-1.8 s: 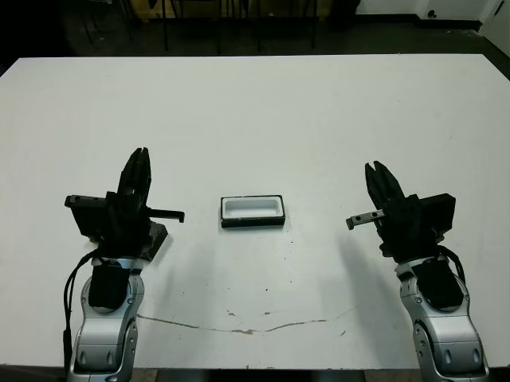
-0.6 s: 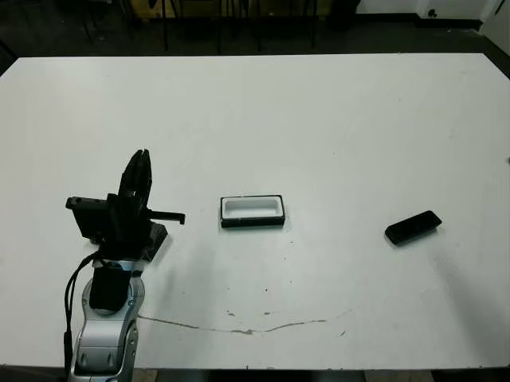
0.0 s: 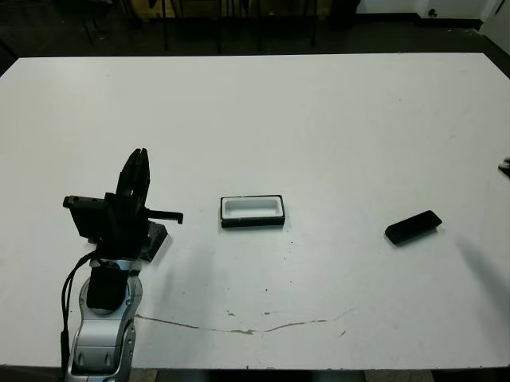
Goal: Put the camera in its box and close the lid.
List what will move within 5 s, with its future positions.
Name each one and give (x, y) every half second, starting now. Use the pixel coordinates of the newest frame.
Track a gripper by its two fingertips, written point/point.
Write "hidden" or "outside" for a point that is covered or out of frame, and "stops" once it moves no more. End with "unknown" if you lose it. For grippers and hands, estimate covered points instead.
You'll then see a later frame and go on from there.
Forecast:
black camera: (413, 228) (413, 228) (413, 228) (402, 220) (390, 212) (379, 205) (370, 199) (363, 194) (361, 193) (358, 192) (350, 190)
right gripper: (498, 167)/(504, 160) (479, 233)/(483, 227) (457, 253)/(461, 248) (432, 239)/(435, 235) (407, 225)/(410, 221) (382, 212)/(385, 208) (376, 205)/(378, 201) (371, 198)/(372, 194) (371, 194)/(373, 190) (368, 189)/(370, 185) (363, 178)/(365, 174)

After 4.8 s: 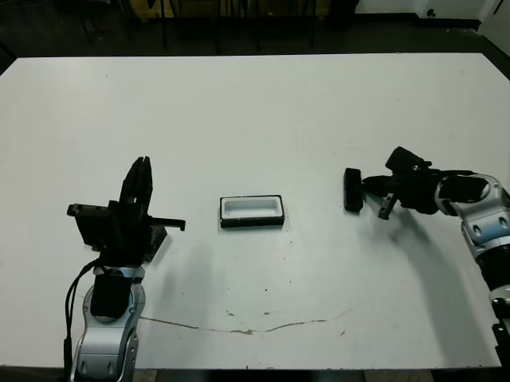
black camera: (353, 190) (346, 190) (339, 190) (339, 190) (339, 190) (339, 190) (339, 190) (339, 190) (339, 187) (343, 160) (346, 134)
right gripper: (361, 185)/(363, 181) (365, 170)/(369, 165) (369, 154)/(375, 148) (385, 139)/(392, 133) (346, 179)/(372, 164) (335, 189)/(379, 166) (326, 201)/(372, 174) (326, 207)/(368, 180) (332, 197)/(363, 182) (338, 175)/(363, 161) (344, 153)/(363, 140)

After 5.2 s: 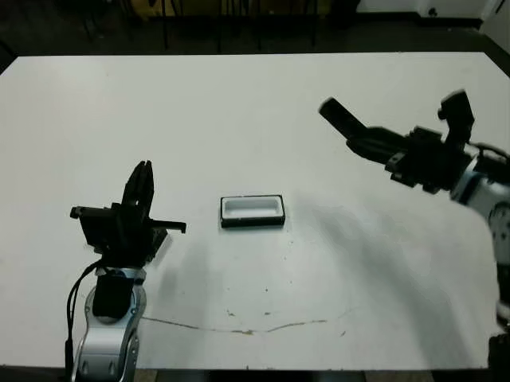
black camera: (347, 122) (280, 141) (252, 183) (258, 197) (261, 204) (253, 207) stops
left gripper: (143, 162)/(149, 162) (141, 159)/(147, 159) (135, 157)/(142, 157) (135, 158)/(142, 158) (135, 159)/(142, 159) (139, 162)/(145, 162) (139, 164)/(146, 164) (126, 161)/(133, 161) (110, 158)/(117, 158) (94, 155)/(101, 155) (79, 187)/(84, 189)
right gripper: (347, 142)/(363, 130) (292, 155)/(296, 133) (265, 192)/(266, 169) (272, 205)/(270, 185) (273, 212)/(272, 193) (267, 213)/(266, 194) (262, 213)/(262, 194) (280, 199)/(288, 177) (304, 182)/(322, 156) (328, 165)/(355, 135) (347, 156)/(363, 140)

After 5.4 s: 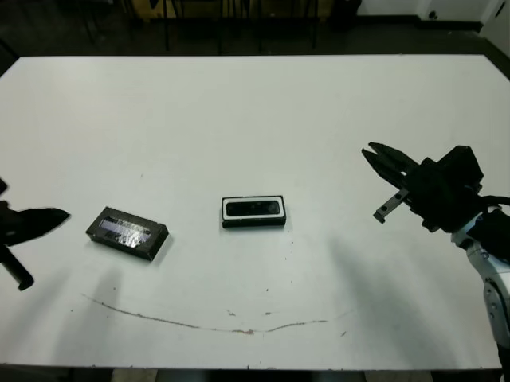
black box lid: (126, 234) (126, 234) (126, 234) (131, 230) (142, 223) (147, 220) (147, 220) (150, 220) (162, 217) (165, 217) (172, 225)
left gripper: (67, 213)/(70, 216) (93, 248)/(96, 251) (99, 249)/(101, 251) (109, 243)/(112, 246) (122, 231)/(124, 234) (122, 224)/(124, 226) (115, 219)/(117, 221) (115, 211)/(117, 214) (137, 195)/(138, 198) (145, 186)/(146, 189) (166, 188)/(168, 191)
right gripper: (362, 150)/(368, 143) (366, 143)/(372, 138) (367, 143)/(374, 137) (367, 144)/(374, 137) (366, 146)/(372, 140) (366, 148)/(372, 142) (365, 150)/(372, 143) (364, 152)/(371, 146) (362, 155)/(369, 150) (361, 159)/(368, 153) (361, 160)/(367, 154)

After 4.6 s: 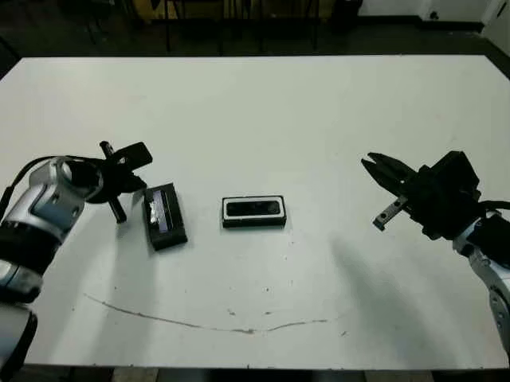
black box lid: (165, 217) (174, 227) (178, 235) stops
left gripper: (145, 184)/(147, 187) (171, 189)/(173, 193) (181, 189)/(183, 193) (144, 181)/(151, 181) (120, 182)/(137, 180) (125, 202)/(172, 193) (127, 217)/(188, 205) (142, 223)/(210, 212) (149, 228)/(217, 220) (149, 233)/(216, 225) (145, 237)/(213, 230)
right gripper: (361, 160)/(367, 154) (361, 160)/(367, 154) (359, 161)/(365, 154) (354, 166)/(360, 160) (347, 171)/(353, 166) (337, 177)/(342, 171) (332, 177)/(338, 171) (326, 178)/(332, 172) stops

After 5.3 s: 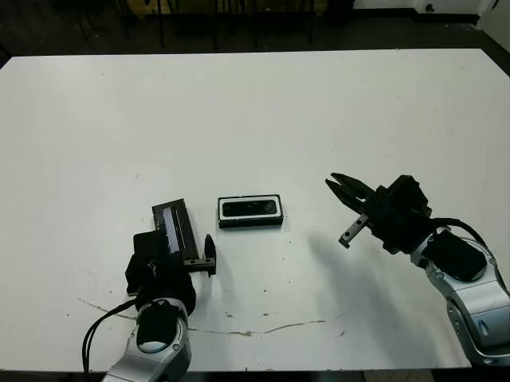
black box lid: (175, 236) (174, 236) (171, 235) (177, 228) (183, 199) (189, 169) (201, 166) (217, 179) (231, 191) (238, 197) (245, 202)
left gripper: (141, 240)/(209, 234) (142, 244)/(204, 238) (149, 243)/(193, 235) (155, 234)/(196, 231) (163, 197)/(194, 208) (171, 160)/(191, 186) (183, 154)/(198, 184) (199, 170)/(211, 196) (213, 184)/(222, 207) (221, 188)/(228, 214) (228, 192)/(234, 221)
right gripper: (325, 180)/(331, 174) (325, 180)/(331, 174) (325, 180)/(330, 174) (327, 181)/(333, 175) (334, 178)/(340, 172) (341, 175)/(347, 170) stops

